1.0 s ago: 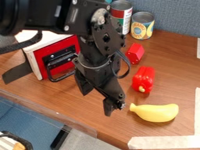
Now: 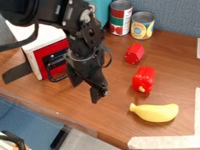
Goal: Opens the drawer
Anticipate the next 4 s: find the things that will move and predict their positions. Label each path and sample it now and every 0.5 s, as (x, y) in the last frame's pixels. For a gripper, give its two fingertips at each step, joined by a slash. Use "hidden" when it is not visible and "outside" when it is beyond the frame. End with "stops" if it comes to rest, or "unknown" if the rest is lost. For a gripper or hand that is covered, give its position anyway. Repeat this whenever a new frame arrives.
red-front drawer with black handle: (48, 45) (48, 45) (48, 45) (48, 45) (49, 45) (49, 45) (53, 50) (61, 58) (68, 67)
black robot gripper: (75, 86)/(94, 103) (72, 77)/(87, 96) (70, 73)/(84, 91) (67, 70)/(81, 87) (67, 71)/(78, 85) (69, 76)/(76, 84) (74, 82)/(79, 88) (84, 90)/(89, 96) (94, 99)/(99, 106)

